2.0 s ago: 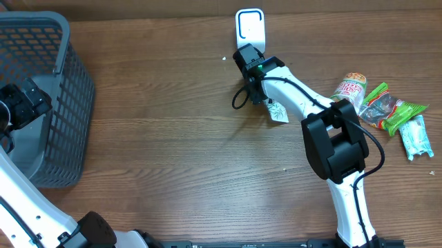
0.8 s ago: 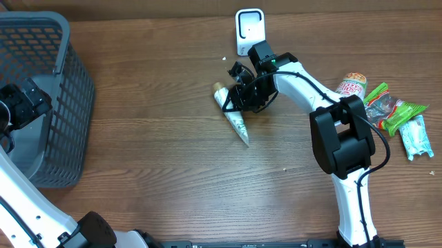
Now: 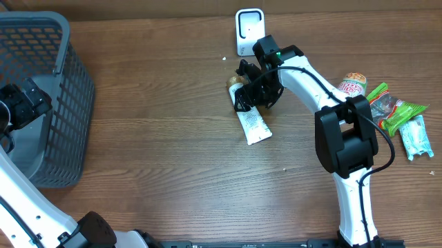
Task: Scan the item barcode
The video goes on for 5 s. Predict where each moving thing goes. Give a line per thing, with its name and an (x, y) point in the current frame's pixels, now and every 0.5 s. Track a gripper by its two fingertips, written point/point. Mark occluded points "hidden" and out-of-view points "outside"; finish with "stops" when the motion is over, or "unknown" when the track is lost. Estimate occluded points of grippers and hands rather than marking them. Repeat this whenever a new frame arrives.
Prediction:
white tube with gold cap: (248, 112) (247, 113) (246, 114) (244, 115) (246, 116) (252, 90) (257, 81) (262, 55) (268, 26) (271, 15) (270, 22)
robot's right gripper: (237, 110)/(254, 103) (245, 108)/(255, 106) (239, 108)/(251, 106) (240, 112)/(246, 112) (241, 112)/(242, 112) (249, 84)/(250, 83) (255, 77)/(255, 77) (265, 38)/(267, 38) (273, 7)/(274, 7) (269, 16)/(269, 15) (273, 23)/(274, 22)

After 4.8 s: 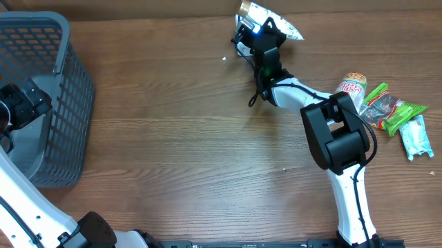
white tube with gold cap: (271, 21) (270, 22) (273, 20) (301, 21) (374, 89) (367, 115) (355, 119) stops
instant noodle cup: (347, 96) (347, 96) (347, 96) (347, 96) (347, 96) (345, 95) (335, 90) stops
robot's right gripper: (271, 23)/(272, 22) (270, 25)/(271, 24) (275, 22)/(276, 22) (309, 36)/(311, 36) (386, 84)/(387, 85) (370, 97)/(388, 110) (396, 54)/(421, 72) (397, 56)/(423, 73) (347, 74)/(384, 84) (389, 89)/(441, 100) (348, 80)/(397, 78)

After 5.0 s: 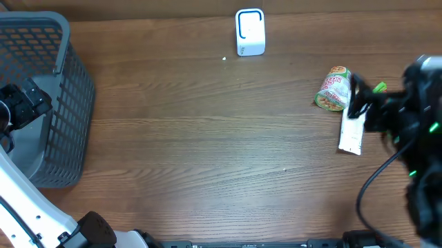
robot's left gripper: (8, 127)/(47, 100) (8, 127)/(47, 100) (8, 127)/(47, 100) (8, 127)/(47, 100) (8, 127)/(47, 100) (70, 61)/(112, 54) (110, 115)/(151, 117) (131, 139)/(169, 147) (134, 142)/(171, 151) stops
robot's right gripper: (348, 80)/(397, 78) (324, 133)/(364, 128) (321, 142)/(358, 137) stops

